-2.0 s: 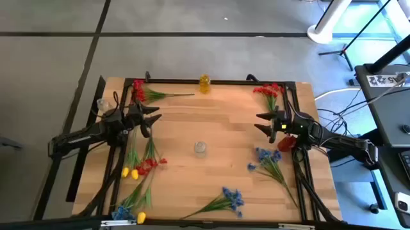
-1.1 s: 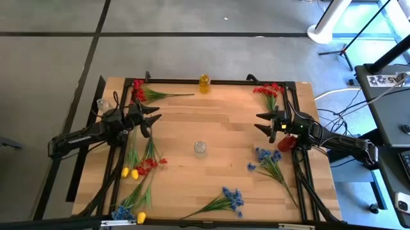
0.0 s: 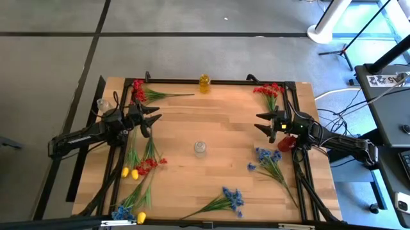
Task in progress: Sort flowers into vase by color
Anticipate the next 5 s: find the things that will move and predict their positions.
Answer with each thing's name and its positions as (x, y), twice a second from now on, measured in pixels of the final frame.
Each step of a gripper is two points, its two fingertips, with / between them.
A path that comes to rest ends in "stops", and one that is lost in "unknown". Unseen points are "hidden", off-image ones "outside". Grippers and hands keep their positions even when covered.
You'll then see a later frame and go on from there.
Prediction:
red flower bunch: (270, 101) (270, 101) (270, 101) (270, 101) (270, 101) (270, 101) (265, 101) (256, 88) (245, 69) (245, 72) (251, 81)
robot's left gripper: (160, 109)/(162, 115) (160, 109)/(162, 115) (160, 109)/(162, 115) (160, 109)/(162, 115) (160, 109)/(162, 115) (159, 108)/(161, 114) (159, 108)/(161, 114) (159, 108)/(161, 114) (159, 108)/(161, 114) (156, 102)/(160, 109) (142, 88)/(140, 90)
robot's right gripper: (254, 125)/(256, 116) (255, 123)/(257, 114) (257, 114)/(259, 110) (260, 94)/(265, 95) (257, 101)/(266, 104) (270, 97)/(279, 99) (261, 103)/(269, 105) (256, 88)/(257, 88) (244, 74)/(245, 74) (244, 79)/(244, 79) (257, 86)/(257, 86)

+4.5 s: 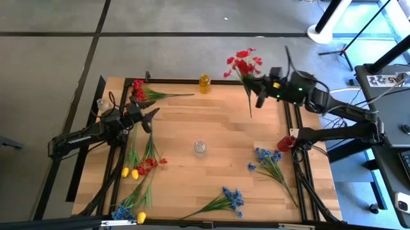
red flower bunch: (245, 72) (251, 81) (257, 89) (272, 103) (290, 117) (295, 117) (292, 117) (291, 116) (288, 123) (293, 134) (293, 137)
robot's left gripper: (156, 102)/(160, 109) (142, 88)/(140, 90) (153, 88)/(150, 93) (193, 96)/(191, 100) (223, 119)/(223, 124) (251, 117)/(254, 122) (261, 120)/(264, 127) (252, 117)/(256, 125) (232, 110)/(236, 117) (229, 114)/(234, 121) (207, 103)/(213, 107)
robot's right gripper: (244, 79)/(244, 79) (257, 86)/(257, 86) (257, 96)/(257, 96) (266, 111)/(266, 110) (285, 127)/(285, 126) (293, 120)/(293, 120) (288, 120)/(288, 119) (287, 121)/(287, 121) (286, 128)/(286, 125) (302, 140)/(300, 133) (324, 131)/(323, 123)

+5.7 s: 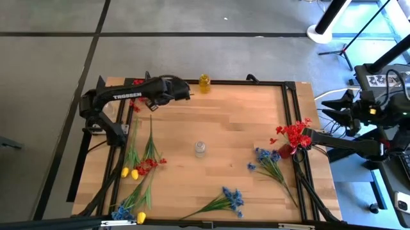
red flower bunch: (151, 95) (151, 95) (151, 95) (152, 95) (153, 94) (164, 88) (184, 82) (203, 88) (219, 94) stops
robot's left gripper: (163, 94)/(168, 89) (160, 98)/(162, 92) (157, 99)/(158, 93) (154, 98)/(154, 92) (157, 96)/(157, 95) (166, 86)/(166, 86) (191, 90)/(191, 90) (209, 98)/(209, 99) (222, 101)/(223, 102) (223, 106)/(223, 106) (223, 101)/(223, 101)
robot's right gripper: (320, 110)/(320, 103) (308, 111)/(308, 105) (299, 106)/(299, 100) (278, 104)/(279, 99) (272, 103)/(273, 96) (272, 108)/(272, 98) (258, 108)/(257, 96) (237, 110)/(230, 99) (225, 119)/(221, 109) (225, 113)/(223, 105) (218, 114)/(217, 107)

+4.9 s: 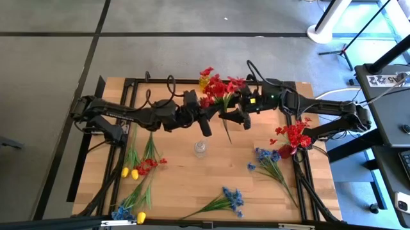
red flower bunch: (221, 95) (222, 93) (263, 86) (304, 79) (319, 91) (328, 107) (323, 122) (337, 123) (328, 129) (327, 125) (322, 119)
robot's left gripper: (223, 102)/(223, 103) (222, 100)/(224, 104) (191, 118)/(193, 123) (205, 126)/(205, 130) (209, 129)/(209, 130) (209, 127)/(209, 128) (206, 105)/(206, 105) (207, 99)/(207, 100) (207, 112)/(207, 113) stops
robot's right gripper: (218, 115)/(216, 106) (218, 112)/(218, 111) (226, 107)/(226, 107) (268, 98)/(268, 97) (303, 130)/(302, 130) (316, 143)/(316, 143) (304, 145)/(303, 145) (313, 144)/(312, 143) (310, 153)/(310, 152) (310, 130)/(310, 130) (304, 130)/(304, 129)

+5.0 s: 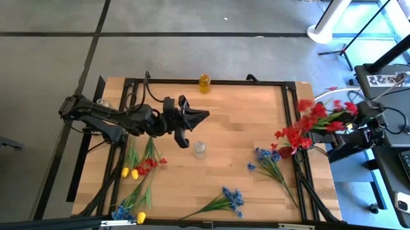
red flower bunch: (293, 139) (291, 141) (288, 141) (286, 137) (286, 138) (287, 139) (288, 140) (288, 140) (285, 143) (281, 148) (281, 148)
red flower bunch: (322, 119) (313, 121) (307, 119) (302, 123) (300, 125) (299, 126) (297, 128) (297, 128) (294, 131) (289, 135) (289, 135)
red glass vase: (286, 151) (282, 150) (278, 148) (277, 149) (277, 150) (277, 151) (277, 152) (277, 152) (275, 153) (271, 153) (271, 153)
blue flower bunch: (271, 167) (271, 167) (271, 167) (270, 168) (270, 169) (269, 170) (269, 171) (269, 171) (268, 173) (267, 176) (266, 176)
robot's left gripper: (209, 113)/(209, 113) (209, 113)/(209, 114) (209, 114)/(209, 115) (209, 121)/(209, 122) (209, 121)/(209, 121) (210, 119)/(210, 119) (210, 119)/(210, 120) (200, 122)/(200, 122) (198, 129)/(198, 129) (198, 129)/(198, 130) (198, 123)/(198, 123)
robot's right gripper: (304, 130)/(304, 129) (297, 131)/(297, 130) (291, 126)/(291, 126) (290, 133)/(288, 129) (303, 136)/(299, 126) (296, 133)/(296, 132) (296, 138)/(295, 134) (306, 140)/(304, 131) (302, 150)/(302, 143) (289, 146)/(291, 140) (299, 128)/(302, 122)

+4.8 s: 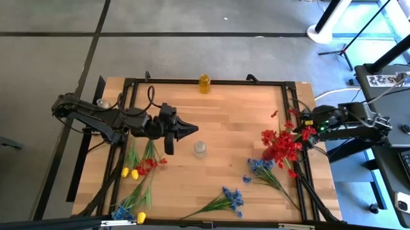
red flower bunch: (150, 155) (150, 155) (150, 155) (152, 151) (155, 147) (158, 142) (175, 81) (183, 50) (203, 55) (225, 82) (230, 88)
yellow tulip: (135, 157) (135, 157) (135, 157) (136, 156) (138, 154) (140, 153) (150, 141) stops
robot's left gripper: (198, 128)/(198, 129) (191, 119)/(192, 119) (159, 143)/(163, 144) (151, 139)/(156, 139) (149, 139)/(153, 139) (159, 126)/(160, 126) (175, 64)/(175, 64) (191, 48)/(191, 49) (217, 70)/(217, 70) (231, 104)/(231, 104) (233, 107)/(233, 108)
robot's right gripper: (291, 138)/(293, 132) (308, 106)/(312, 101) (312, 96)/(316, 91) (311, 100)/(314, 96) (311, 101)/(314, 96) (310, 103)/(313, 96) (309, 80)/(312, 75) (270, 71)/(272, 69) (233, 82)/(235, 85) (226, 86)/(229, 89) (224, 88)/(225, 90)

